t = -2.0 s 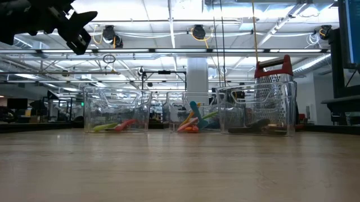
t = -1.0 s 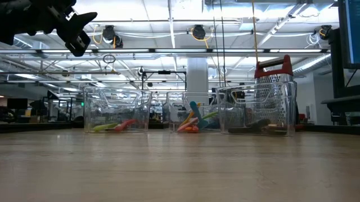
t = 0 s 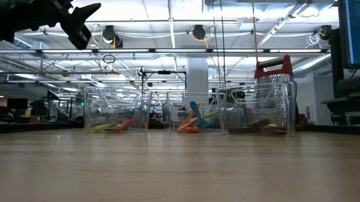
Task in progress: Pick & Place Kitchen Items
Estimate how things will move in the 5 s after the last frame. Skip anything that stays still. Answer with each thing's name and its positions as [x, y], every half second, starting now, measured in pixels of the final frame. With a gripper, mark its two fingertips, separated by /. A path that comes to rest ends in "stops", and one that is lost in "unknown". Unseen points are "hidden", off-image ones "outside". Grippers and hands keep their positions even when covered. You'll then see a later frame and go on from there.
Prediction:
black-handled knife: [357, 88] [338, 72] [319, 57] [290, 26] [264, 9] [237, 21] [243, 53] [248, 70] [251, 82] [253, 95] [255, 106]
robot's left gripper: [100, 4]/outside outside outside outside outside outside outside outside outside outside outside
robot's right gripper: outside [357, 132]/[347, 130] [319, 61]/[310, 61] [280, 11]/[273, 13] outside [235, 14]/[231, 12] [241, 57]/[238, 55] [249, 63]/[246, 61] [255, 76]/[252, 75] [255, 95]/[251, 94] [254, 103]/[251, 102]

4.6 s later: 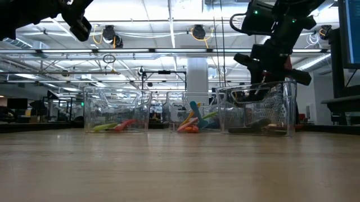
black-handled knife: [254, 98] [256, 108] [257, 119] [259, 130] stops
robot's left gripper: outside outside outside outside outside [102, 6]/outside [95, 21]/[85, 7] [84, 18]/[71, 6] [83, 20]/[71, 9] [81, 21]/[68, 10] [81, 22]/[67, 11]
robot's right gripper: [254, 98]/[251, 96] [254, 105]/[251, 103] [252, 106]/[248, 104] [244, 87]/[241, 84] [246, 51]/[246, 51] [262, 21]/[262, 21] [276, 29]/[276, 30] [275, 28]/[275, 28] [279, 13]/[278, 14] outside [293, 20]/[292, 21]

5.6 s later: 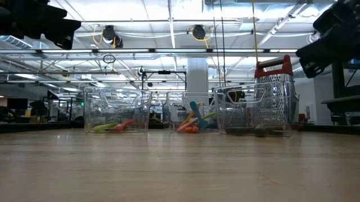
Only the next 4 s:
robot's left gripper: [81, 24]/[67, 14] [80, 34]/[67, 26] stops

